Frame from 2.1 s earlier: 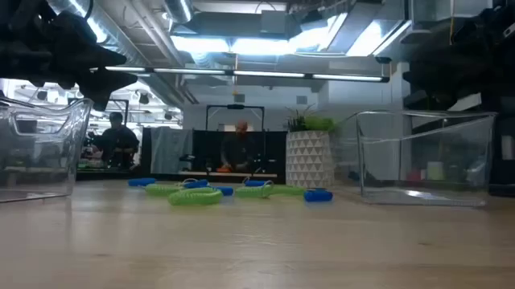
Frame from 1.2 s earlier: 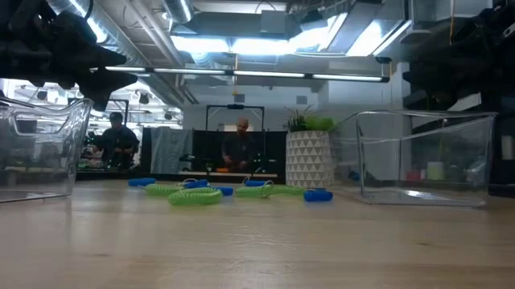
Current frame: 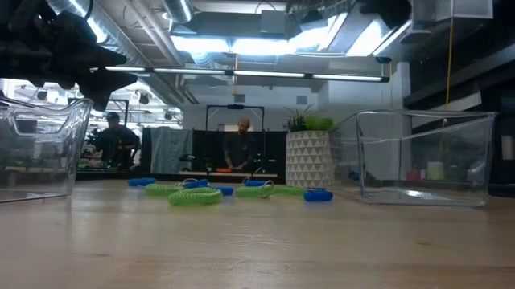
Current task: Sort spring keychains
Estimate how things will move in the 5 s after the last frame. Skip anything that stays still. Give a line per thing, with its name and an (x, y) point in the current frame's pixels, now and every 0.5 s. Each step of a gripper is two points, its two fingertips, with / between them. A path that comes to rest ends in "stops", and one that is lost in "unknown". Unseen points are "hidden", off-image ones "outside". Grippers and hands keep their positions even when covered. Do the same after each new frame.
green coiled keychain: (253, 191) (253, 191) (253, 191) (253, 191) (253, 191) (253, 191) (253, 191) (253, 191) (256, 192) (245, 146) (264, 98)
robot's right gripper: outside/(356, 11) (310, 16)/(305, 37) outside/(253, 16) (242, 61)/(235, 69) (252, 103)/(244, 104) (262, 126)/(252, 127) (255, 171)/(246, 166) (252, 211)/(243, 202) (249, 207)/(248, 207) (237, 147)/(237, 147) (229, 31)/(228, 32)

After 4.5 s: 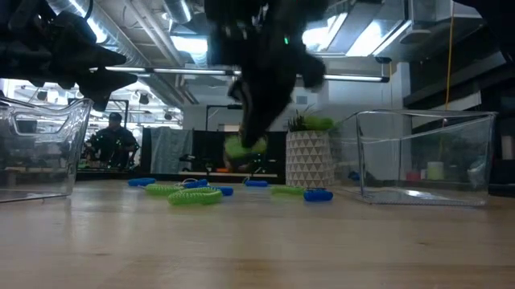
green coiled keychain: (245, 146) (264, 98) (283, 49) (302, 1) hidden hidden (368, 34) (375, 105) (392, 135) (389, 146) (382, 185)
robot's right gripper: (237, 147)/(237, 147) (229, 31)/(228, 32) (290, 18)/(290, 19) outside outside outside (369, 40)/(369, 41) (372, 112)/(372, 112) (382, 137)/(382, 138) (383, 137)/(382, 138) (363, 120)/(361, 125)

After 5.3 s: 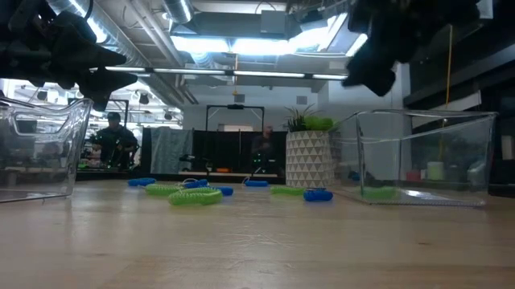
green coiled keychain: (288, 190) (288, 190) (288, 190) (288, 190) (288, 190) (288, 190) (285, 190) (280, 190) (279, 187) (287, 181) (290, 157)
robot's right gripper: (339, 73)/(335, 86) (320, 19)/(314, 34) (287, 26)/(284, 40) (281, 72)/(279, 84) (288, 130)/(284, 136) (285, 165)/(280, 163) (287, 183)/(284, 181) (267, 196)/(263, 192) (272, 210)/(268, 207) (280, 208)/(279, 207) (271, 156)/(271, 156)

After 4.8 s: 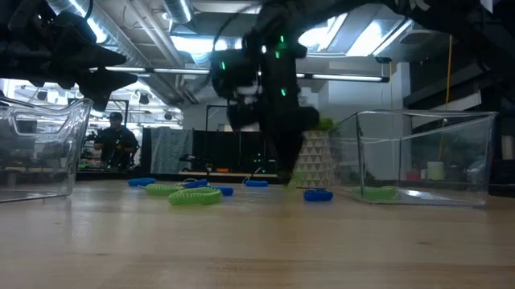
green coiled keychain: (291, 180) (289, 124) (287, 68) hidden hidden hidden (394, 28) (402, 82) (410, 145) (408, 152) (404, 171)
robot's right gripper: (277, 183)/(277, 183) (259, 112)/(259, 113) (269, 63)/(269, 63) (294, 14)/(294, 14) outside outside (371, 16)/(371, 16) (375, 95)/(374, 96) (385, 149)/(383, 150) (381, 147)/(379, 149) (384, 143)/(379, 151)

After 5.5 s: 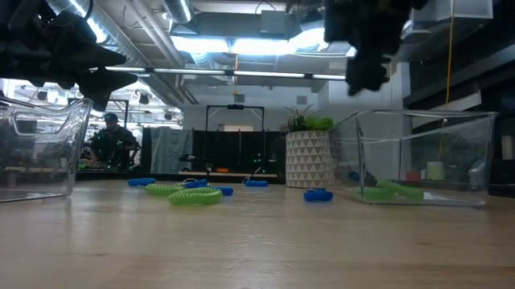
green coiled keychain: (196, 196) (196, 196) (196, 196) (196, 196) (196, 196) (196, 196) (196, 196) (204, 195) (214, 195) (223, 194) hidden
robot's right gripper: (344, 85)/(341, 98) (311, 9)/(307, 28) (291, 25)/(284, 45) (257, 78)/(245, 90) (216, 117)/(204, 121) (193, 177)/(182, 174) (187, 196)/(178, 189) (198, 217)/(190, 212) (200, 218)/(198, 217) (194, 161)/(194, 161) (178, 30)/(178, 30)

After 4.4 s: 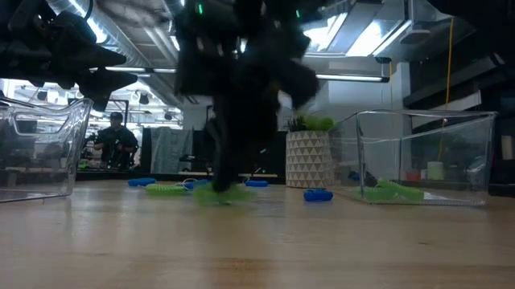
green coiled keychain: (223, 194) hidden hidden hidden hidden hidden hidden (392, 81) (397, 145) (392, 190) (391, 193)
robot's right gripper: (201, 187)/(201, 187) (177, 57)/(177, 57) outside outside outside outside outside (382, 94)/(381, 95) (382, 114)/(378, 117) (366, 98)/(360, 107) (327, 36)/(322, 50)

